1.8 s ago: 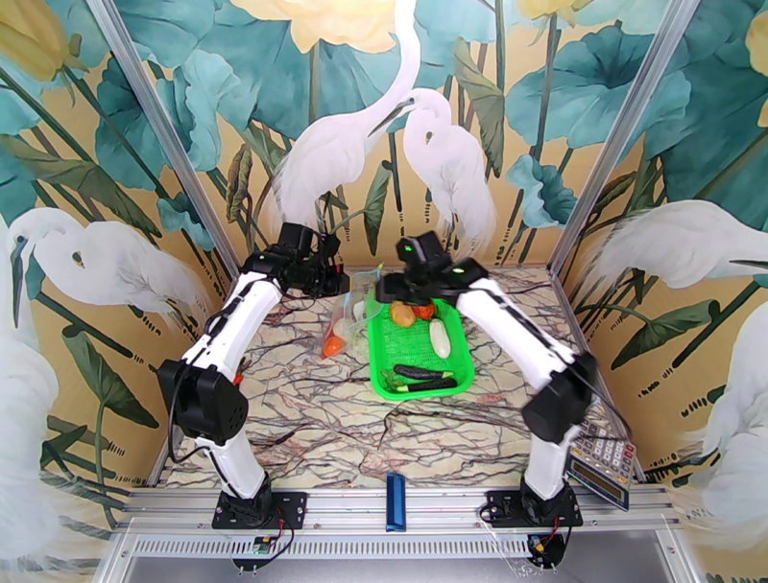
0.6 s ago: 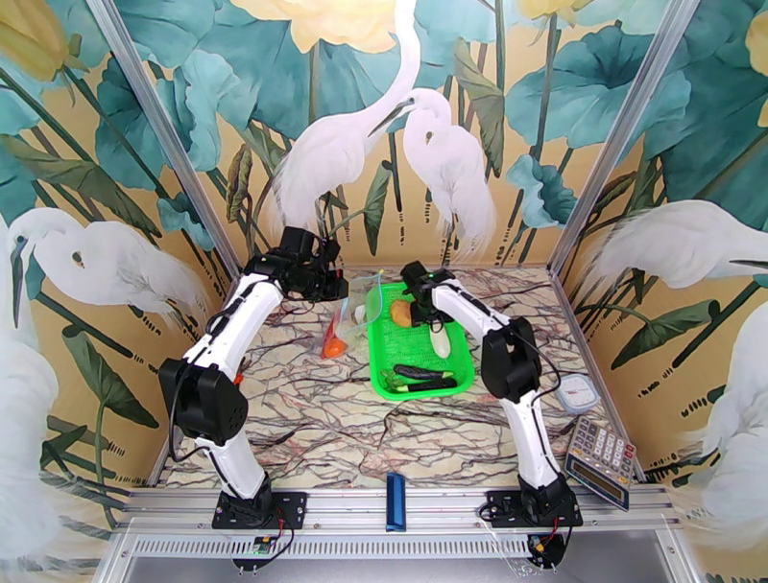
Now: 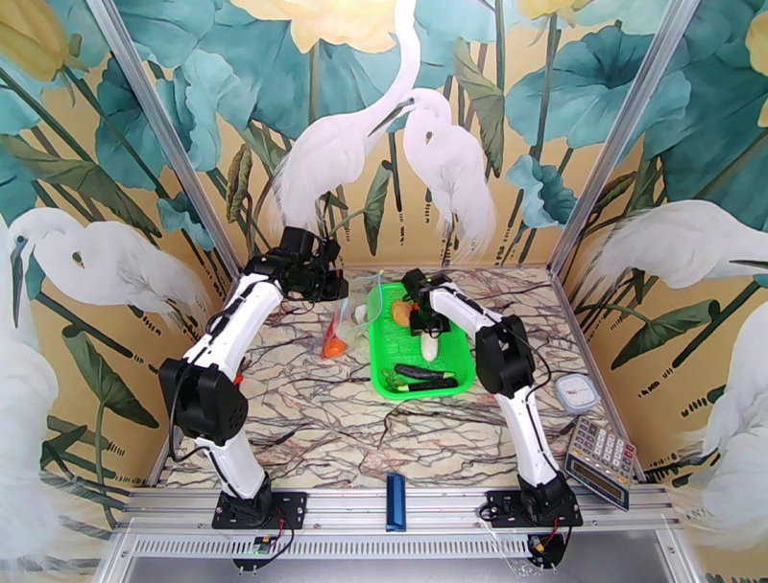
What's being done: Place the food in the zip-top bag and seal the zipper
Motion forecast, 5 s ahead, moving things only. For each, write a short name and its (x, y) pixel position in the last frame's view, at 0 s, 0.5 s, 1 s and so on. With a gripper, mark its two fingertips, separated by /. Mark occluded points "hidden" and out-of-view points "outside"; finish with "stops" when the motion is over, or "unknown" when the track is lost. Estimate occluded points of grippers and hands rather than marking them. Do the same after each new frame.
white radish with green leaves: (430, 341) (430, 343) (415, 329) (389, 303) (367, 285) (360, 297) stops
right gripper: (415, 335)/(444, 332) (421, 335)/(441, 334) (408, 322)/(422, 319) (382, 300)/(393, 294) (360, 285)/(368, 275) (353, 295)/(357, 280) (355, 296)/(356, 277) (373, 302)/(374, 285) (372, 308)/(374, 295) stops

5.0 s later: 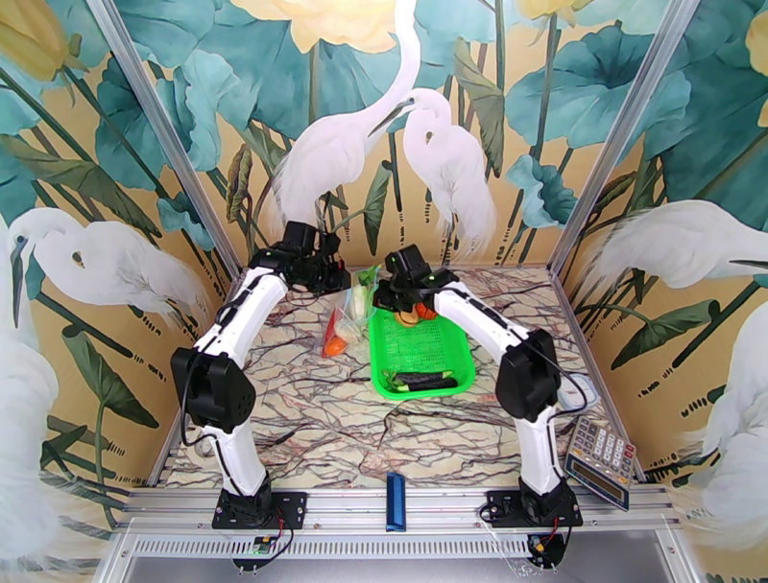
clear zip-top bag: (352, 310) (335, 289) (325, 317) stops
white radish with green leaves: (361, 298) (344, 283) (312, 310) (314, 314) stops
brown potato: (404, 314) (404, 314) (404, 314) (404, 314) (404, 314) (404, 314) (404, 314) (404, 314) (409, 284) (387, 290) (365, 295)
small orange fruit: (335, 345) (347, 331) (304, 356) stops
red chili pepper: (329, 332) (342, 331) (290, 338) stops
round white vegetable: (346, 329) (343, 313) (307, 336) stops
left gripper: (350, 279)/(350, 283) (302, 257)/(302, 262) (323, 287)/(323, 290) (344, 289)/(344, 293) (345, 291)/(345, 295) stops
right gripper: (373, 302)/(373, 299) (352, 263)/(352, 258) (371, 290)/(371, 285) (386, 298)/(385, 282) (389, 306)/(396, 293) (391, 315)/(407, 305) (391, 323)/(415, 316) (395, 325)/(416, 319) (402, 300)/(418, 291) (381, 305)/(393, 291) (359, 311)/(368, 291)

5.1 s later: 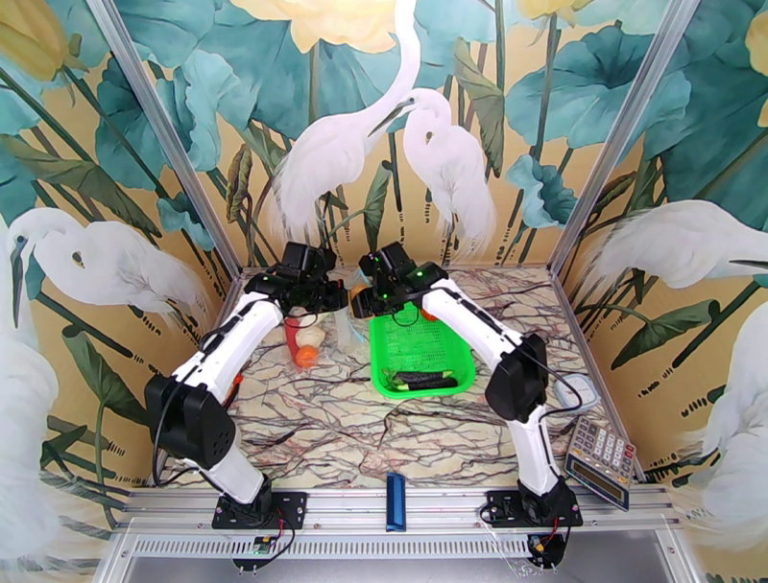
brown potato: (360, 296) (345, 318) (327, 341) stops
red tomato: (432, 310) (432, 310) (432, 310) (433, 310) (431, 310) (428, 312) (425, 314) (423, 311) (423, 305) (401, 303) (373, 312)
right gripper: (355, 312)/(364, 291) (355, 316)/(361, 295) (374, 311)/(378, 294) (410, 309)/(429, 302) (413, 316)/(439, 313) (411, 320)/(438, 316) (410, 324)/(436, 319) (410, 319)/(435, 315) (411, 310)/(434, 306) (394, 308)/(405, 296) (368, 316)/(371, 297)

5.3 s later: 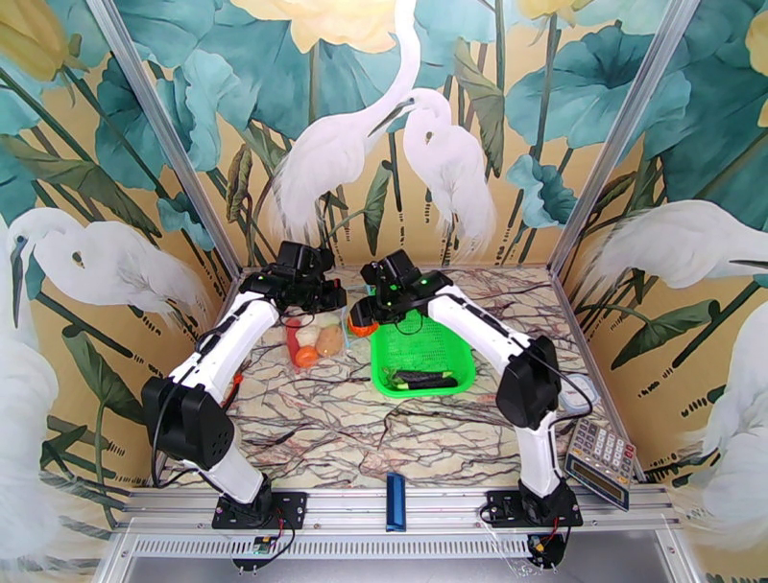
red tomato: (362, 323) (359, 321) (332, 314) stops
dark purple eggplant: (427, 385) (427, 385) (427, 385) (427, 385) (427, 385) (427, 385) (426, 381) (422, 372) (418, 361) stops
dark purple eggplant: (421, 377) (421, 377) (421, 377) (421, 377) (421, 377) (421, 377) (420, 370) (423, 361) (428, 353) stops
right gripper: (355, 324)/(364, 307) (352, 321)/(359, 304) (380, 329)/(383, 310) (401, 359)/(403, 343) (408, 377)/(408, 361) (406, 384)/(404, 368) (402, 379)/(405, 364) (400, 364)/(414, 352) (401, 340)/(422, 333) (403, 333)/(420, 329) (406, 344)/(426, 341)

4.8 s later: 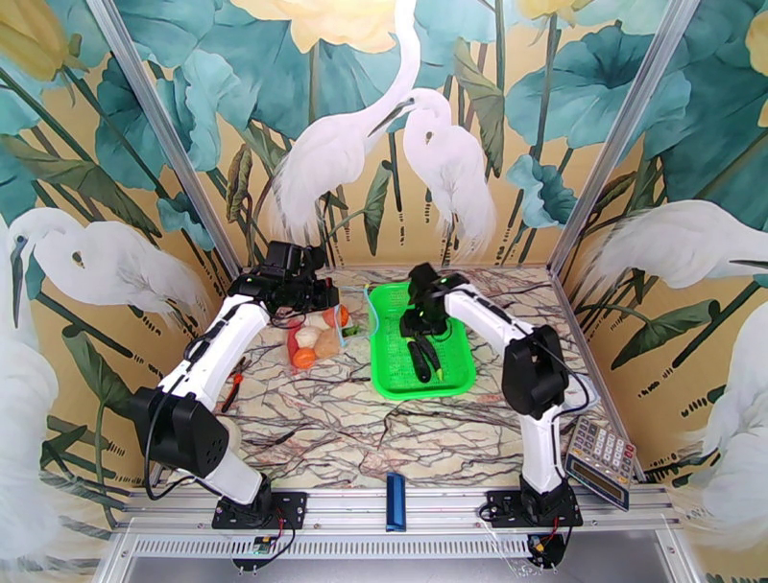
dark purple eggplant: (418, 360) (418, 360) (419, 360) (416, 355) (393, 331) (371, 306) (358, 295) (350, 301) (348, 305) stops
right gripper: (406, 336)/(424, 332) (407, 353)/(428, 349) (406, 356)/(427, 351) (404, 354)/(419, 349) (385, 333)/(397, 327) (366, 313)/(376, 304) (353, 304)/(362, 294) (344, 310)/(355, 299) (339, 315)/(342, 296) (348, 313)/(350, 296) (360, 311)/(362, 297)

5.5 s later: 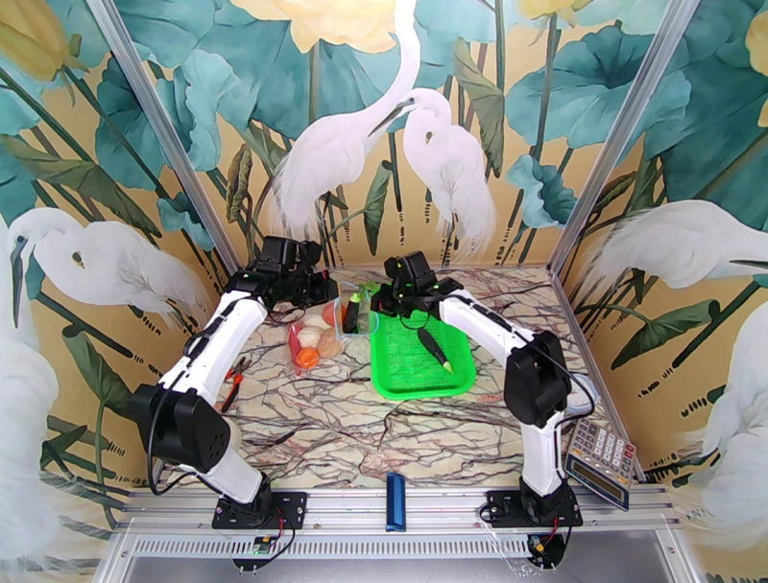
white radish with green leaves: (320, 321) (321, 321) (322, 321) (322, 320) (329, 322) (337, 326) (336, 321) stops
brown potato: (329, 342) (329, 342) (329, 343) (330, 340) (340, 338) (351, 342) (351, 339) stops
dark purple eggplant: (352, 313) (352, 314) (353, 314) (350, 301) (350, 293) (352, 298) (351, 291) (344, 298) (342, 305) stops
small orange fruit: (307, 357) (307, 357) (307, 357) (309, 357) (320, 355) stops
red chili pepper: (294, 342) (295, 342) (295, 342) (297, 340) (308, 340) (319, 341) (317, 339) stops
round white vegetable: (308, 337) (309, 337) (310, 337) (311, 336) (321, 335) (331, 335) (331, 333) stops
left gripper: (337, 288)/(337, 291) (338, 290)/(338, 294) (338, 293)/(338, 296) (338, 287)/(338, 290) (333, 286)/(333, 290) (333, 296)/(333, 300) (331, 285)/(331, 288) (319, 283)/(319, 286) (315, 285)/(315, 289) (319, 278)/(319, 282) (319, 277)/(319, 281)
right gripper: (372, 308)/(374, 298) (373, 311)/(374, 304) (373, 314)/(374, 310) (369, 297)/(369, 292) (370, 287)/(370, 282) (373, 295)/(373, 290) (372, 288)/(372, 283) (377, 282)/(378, 275) (374, 282)/(375, 272) (364, 279)/(365, 266) (362, 293)/(364, 279)

